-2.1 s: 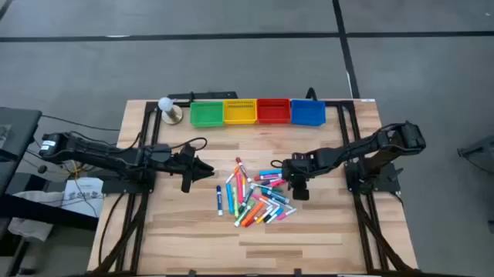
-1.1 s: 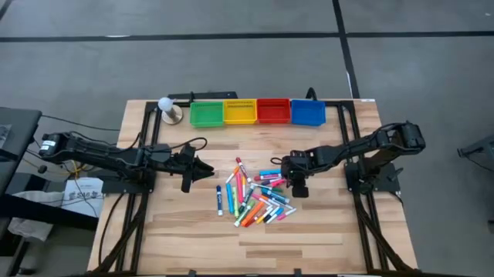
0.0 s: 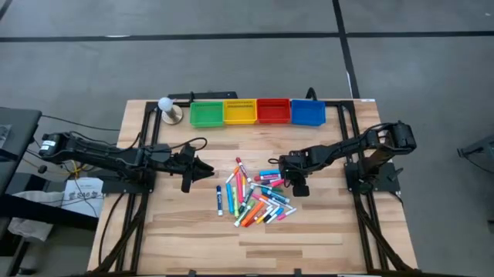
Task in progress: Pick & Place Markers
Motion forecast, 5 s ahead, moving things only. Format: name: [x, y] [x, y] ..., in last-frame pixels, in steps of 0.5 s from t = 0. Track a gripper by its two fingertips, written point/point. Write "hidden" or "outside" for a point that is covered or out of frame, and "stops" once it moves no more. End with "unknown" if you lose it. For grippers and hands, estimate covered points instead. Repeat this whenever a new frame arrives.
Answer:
pink highlighter: [279, 182] [280, 180] [282, 177] [276, 169] [270, 144] [279, 111] [296, 98] [305, 103] [308, 111] [309, 115] [309, 115]
blue highlighter: [272, 172] [272, 164] [271, 157] [269, 148] [268, 138] [267, 128] stops
magenta dry-erase marker: [268, 177] [267, 170] [266, 162] [265, 153] [264, 142] [263, 133] [262, 129] stops
purple-capped white marker: [272, 181] [271, 177] [270, 172] stops
robot's right gripper: [294, 183]/[293, 177] [293, 181]/[292, 177] [294, 181]/[294, 178] [285, 175]/[284, 172] [276, 145]/[276, 141] [289, 114]/[290, 110] [305, 99]/[306, 96] [313, 111]/[314, 108] [313, 114]/[314, 110] stops

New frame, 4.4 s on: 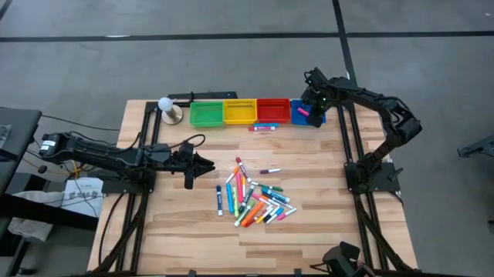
robot's left gripper: [215, 164]/[215, 168] [215, 164]/[215, 168] [215, 164]/[215, 168] [215, 164]/[215, 168] [215, 163]/[215, 167] [215, 161]/[215, 166] [215, 161]/[215, 166] [215, 162]/[215, 167] [210, 170]/[210, 175] [223, 167]/[222, 172] [225, 168]/[226, 173]
robot's right gripper: [313, 114]/[315, 110] [313, 115]/[315, 110] [304, 120]/[306, 115] [279, 131]/[281, 126] [261, 141]/[262, 136] [262, 144]/[262, 144] [260, 155]/[260, 154] [270, 157]/[270, 156] [281, 148]/[282, 147] [283, 148]/[283, 147] [272, 165]/[272, 164]

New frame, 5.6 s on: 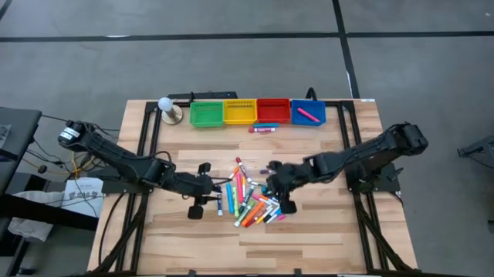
robot's right gripper: [265, 198]/[264, 195] [261, 211]/[260, 208] stops

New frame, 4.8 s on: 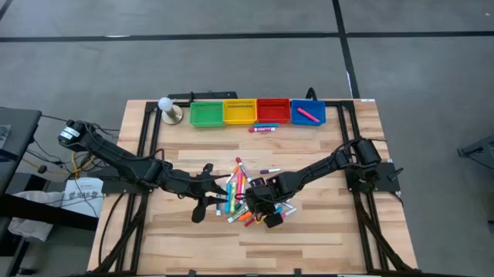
orange highlighter: [252, 212] [252, 211] [253, 210] [253, 209] [249, 209] [247, 203] [251, 192] [259, 162] [280, 133] [301, 112] [309, 108]
robot's left gripper: [229, 195]/[228, 200] [229, 195]/[228, 200] [229, 195]/[228, 200] [229, 194]/[228, 200] [229, 194]/[229, 200] [230, 194]/[229, 200] [230, 194]/[229, 200] [232, 187]/[231, 193] [234, 175]/[234, 181] [235, 161]/[236, 166] [234, 147]/[236, 151]
robot's right gripper: [259, 211]/[257, 207] [261, 213]/[259, 208] [260, 211]/[259, 208] [263, 210]/[262, 207] [259, 210]/[259, 207] [255, 206]/[254, 203] [262, 189]/[262, 186] [273, 162]/[273, 159] [286, 132]/[287, 130] [307, 116]/[308, 114] [319, 107]/[320, 106]

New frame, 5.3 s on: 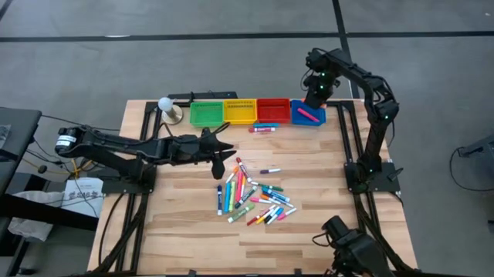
orange highlighter: [312, 106] [311, 109] [309, 119] [309, 119] hidden [309, 119] stops
robot's left gripper: [234, 146]/[236, 151] [234, 146]/[236, 151] [235, 147]/[236, 151] [235, 150]/[237, 155] [233, 171]/[233, 176] [221, 180]/[221, 185] [221, 177]/[221, 182] [219, 168]/[219, 172] [219, 165]/[220, 169] stops
robot's right gripper: [317, 108]/[319, 106] [315, 110]/[318, 107] [308, 111]/[312, 108] [280, 112]/[281, 111] [262, 118]/[263, 118] [275, 146]/[275, 145] [272, 150]/[272, 150] [262, 141]/[262, 141] [280, 135]/[280, 135] [286, 140]/[286, 140] [283, 140]/[283, 140]

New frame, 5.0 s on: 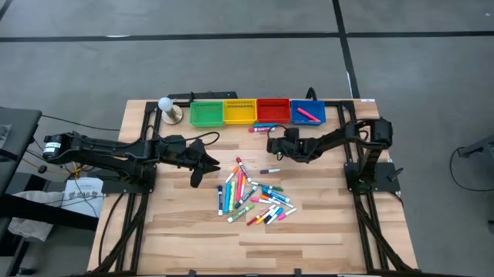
blue highlighter: [266, 125] [266, 125] [265, 125] [261, 125] [258, 125] [258, 126] [259, 126] [259, 126] [259, 126] [256, 127] [247, 129]
magenta dry-erase marker: [262, 130] [262, 130] [261, 130] [259, 130] [256, 131] [251, 135] [246, 139] [244, 144] [243, 146] [245, 141] [245, 141]
robot's right gripper: [283, 140]/[283, 140] [283, 137]/[283, 137] [284, 131]/[284, 131] [281, 129]/[281, 129] [270, 132]/[270, 132] [260, 144]/[260, 144] [273, 141]/[273, 141] [279, 131]/[279, 131] [275, 130]/[275, 130] [270, 128]/[270, 128] [252, 145]/[252, 145]

